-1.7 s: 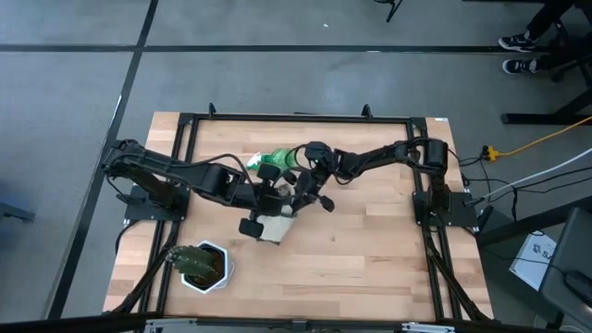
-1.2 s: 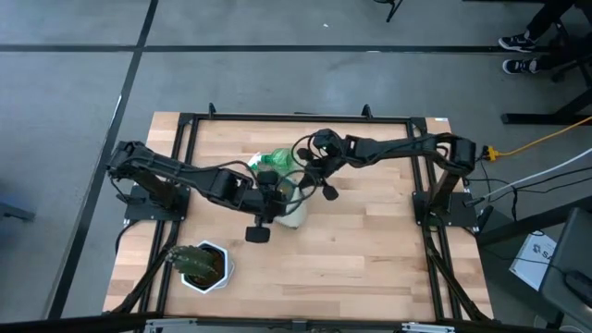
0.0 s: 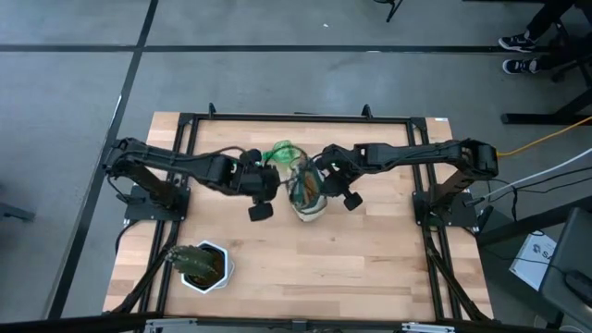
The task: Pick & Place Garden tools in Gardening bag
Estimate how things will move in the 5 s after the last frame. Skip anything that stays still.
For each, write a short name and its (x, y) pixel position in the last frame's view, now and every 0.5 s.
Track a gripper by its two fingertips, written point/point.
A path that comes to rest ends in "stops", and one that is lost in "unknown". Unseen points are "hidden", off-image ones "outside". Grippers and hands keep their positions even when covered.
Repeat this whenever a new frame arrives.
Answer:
green spray bottle: (274, 155) (274, 156) (274, 156) (274, 156) (274, 156) (274, 156) (273, 156) (269, 150) (270, 139) (293, 138) (325, 142)
robot's left gripper: (269, 180)/(271, 190) (269, 168)/(272, 177) (270, 161)/(272, 169) (270, 159)/(272, 167) (266, 170)/(265, 177) (264, 166)/(264, 174) (265, 167)/(265, 174) (266, 167)/(266, 168) (266, 154)/(266, 155) (289, 157)/(288, 157) (320, 171)/(320, 172)
robot's right gripper: (324, 194)/(324, 194) (327, 198)/(324, 192) (337, 194)/(330, 183) (351, 190)/(346, 178) (348, 193)/(344, 182) (348, 193)/(344, 182) (348, 193)/(344, 182) (347, 193)/(344, 181) (345, 192)/(342, 180) (331, 173)/(330, 160) (327, 167)/(327, 153)

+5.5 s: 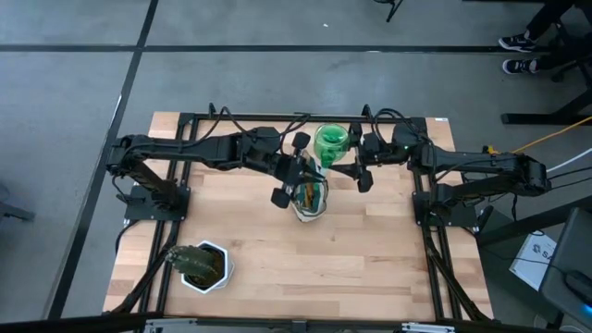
green spray bottle: (329, 148) (330, 152) (328, 161) (325, 166) (322, 171) (321, 183) (323, 201) (325, 201) (326, 202) (325, 195) (322, 167)
robot's left gripper: (323, 179)/(322, 180) (324, 178)/(323, 180) (308, 159)/(307, 172) (302, 153)/(307, 163) (308, 132)/(315, 136) (326, 144)/(325, 155) (314, 155)/(306, 163) (317, 174)/(311, 177) (311, 178)/(309, 179) (309, 171)/(307, 172) (300, 151)/(299, 153)
robot's right gripper: (328, 167)/(326, 150) (324, 166)/(322, 156) (325, 154)/(324, 145) (325, 159)/(322, 154) (321, 159)/(318, 157) (317, 173)/(315, 171) (315, 193)/(315, 191) (315, 193)/(315, 190) (315, 194)/(315, 190) (323, 183)/(323, 168) (347, 170)/(348, 150)

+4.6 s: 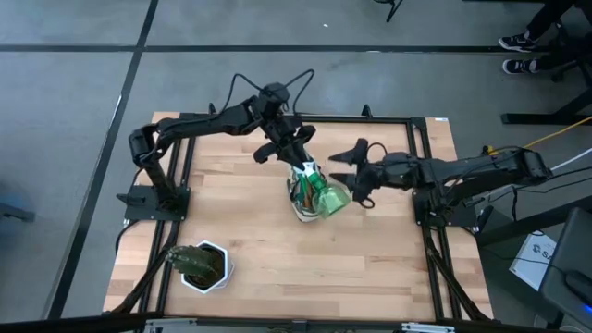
green spray bottle: (325, 193) (321, 160) (311, 171) (297, 186) (291, 191) (296, 196) stops
robot's left gripper: (307, 168)/(305, 169) (297, 146)/(296, 149) (291, 161)/(290, 164) (280, 169)/(280, 172) (278, 179)/(278, 182) (290, 179)/(288, 188) (298, 173)/(295, 191) (271, 148)/(272, 166) (237, 136)/(243, 152) stops
robot's right gripper: (328, 177)/(327, 161) (349, 168)/(351, 148) (349, 162)/(354, 144) (344, 167)/(348, 149) (342, 168)/(347, 150) (343, 169)/(347, 151) (345, 177)/(347, 159) (353, 180)/(356, 166) stops

